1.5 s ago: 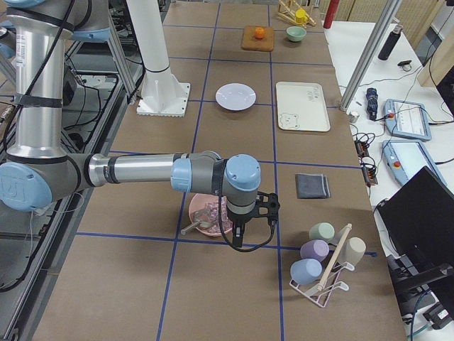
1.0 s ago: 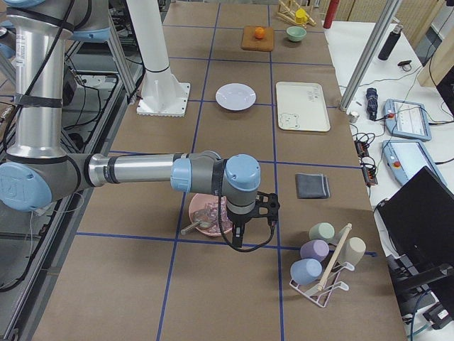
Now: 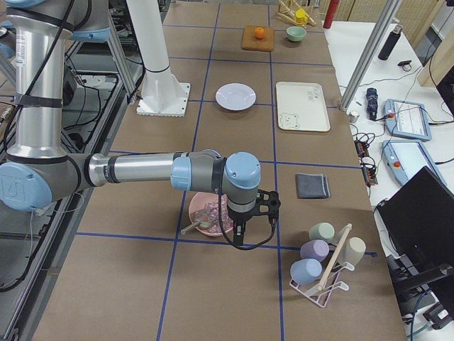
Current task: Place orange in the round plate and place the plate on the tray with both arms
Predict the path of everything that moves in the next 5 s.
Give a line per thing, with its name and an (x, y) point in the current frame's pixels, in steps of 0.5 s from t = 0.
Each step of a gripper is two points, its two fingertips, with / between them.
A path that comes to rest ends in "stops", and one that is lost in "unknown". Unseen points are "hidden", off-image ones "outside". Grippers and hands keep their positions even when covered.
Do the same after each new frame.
robot's left gripper: outside outside outside/(262, 5) (261, 9)/(262, 15) (261, 19)/(262, 25) (260, 24)/(261, 31) (258, 27)/(259, 34) (257, 30)/(258, 36) (258, 32)/(258, 38) (258, 34)/(258, 39) (262, 30)/(262, 36)
robot's right gripper: (241, 215)/(239, 241) (248, 211)/(248, 237) (251, 211)/(252, 236) (252, 209)/(251, 235) (254, 206)/(252, 232) stops

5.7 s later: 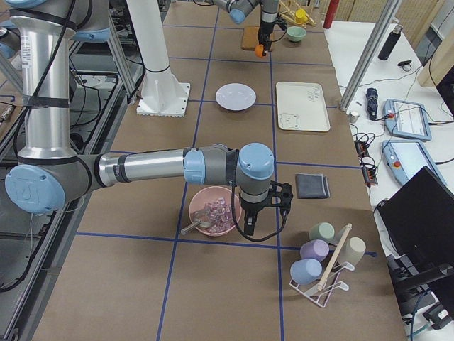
orange: (260, 50) (248, 70) (237, 89) (237, 93) (237, 95) (237, 95) (237, 95) hidden (237, 95) stops
robot's left gripper: (259, 50)/(263, 56) (237, 77)/(241, 83) (235, 89)/(239, 96) (236, 89)/(241, 97) (240, 77)/(245, 85) (246, 61)/(250, 68) (252, 54)/(257, 61) (259, 46)/(264, 53) (268, 34)/(272, 42) (271, 30)/(274, 39) (272, 30)/(276, 38)
robot's right gripper: (253, 205)/(250, 230) (253, 205)/(250, 230) (253, 205)/(249, 231) (252, 206)/(249, 232) (254, 195)/(251, 220) (264, 156)/(263, 177) (263, 122)/(260, 139) (251, 107)/(247, 124) (242, 100)/(239, 117) (240, 93)/(237, 110) (239, 96)/(236, 113)

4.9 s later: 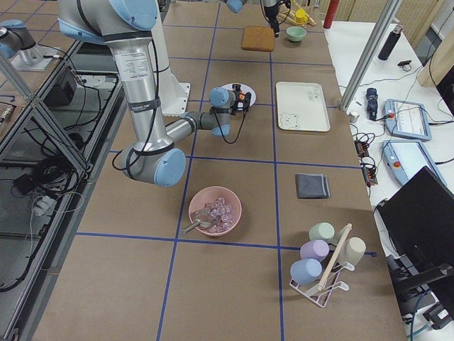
orange: (237, 95) (237, 95) (237, 95) (237, 94) (237, 94) (237, 94) (238, 94) (239, 93) (239, 90) (242, 86) (246, 80)
white round plate: (236, 97) (236, 97) (236, 96) (236, 96) (236, 96) (236, 96) (236, 95) (236, 94) (237, 92) (239, 87) (242, 82)
robot's right gripper: (239, 95)/(236, 112) (238, 98)/(235, 114) (238, 97)/(235, 113) (237, 95)/(233, 111) (237, 94)/(234, 109) (237, 93)/(234, 109) (238, 94)/(234, 109) (238, 94)/(235, 109) (239, 90)/(235, 105) (240, 88)/(237, 98) (241, 87)/(241, 89)

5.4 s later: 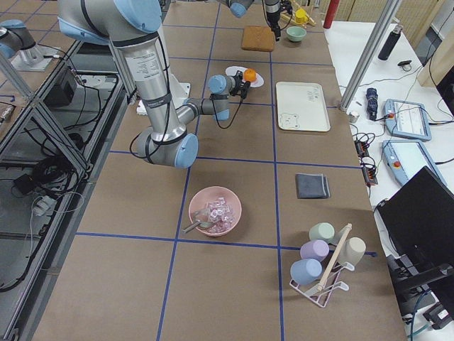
orange: (250, 75) (274, 74) (293, 76) (301, 86) (309, 95) (310, 98) stops
white round plate: (245, 77) (268, 75) (287, 77) (295, 87) (304, 96) (304, 99) stops
robot's left gripper: (272, 33)/(276, 42) (272, 33)/(276, 43) (272, 34)/(276, 44) (273, 36)/(277, 45) (273, 36)/(277, 46) (273, 36)/(278, 45) (274, 36)/(278, 45) (275, 30)/(277, 40) (276, 13)/(275, 21) outside/(266, 4) outside/(258, 2)
robot's right gripper: (243, 83)/(242, 84) (258, 78)/(257, 79) (289, 82)/(288, 83) (302, 93)/(301, 94) (301, 97)/(300, 98) (295, 102)/(290, 111) (290, 110)/(285, 124) (293, 135)/(293, 150) (292, 177)/(297, 196) (274, 211)/(281, 234) (255, 223)/(258, 249)

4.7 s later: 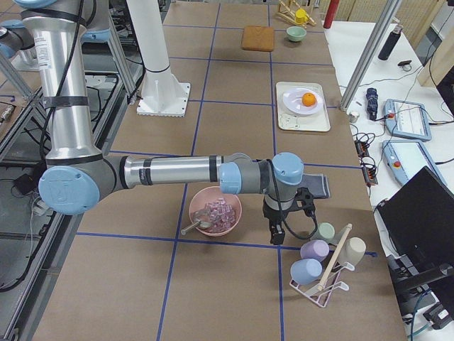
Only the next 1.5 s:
robot's right gripper: (263, 220)/(268, 244) (254, 225)/(256, 251) (259, 223)/(262, 248) (258, 222)/(262, 248)

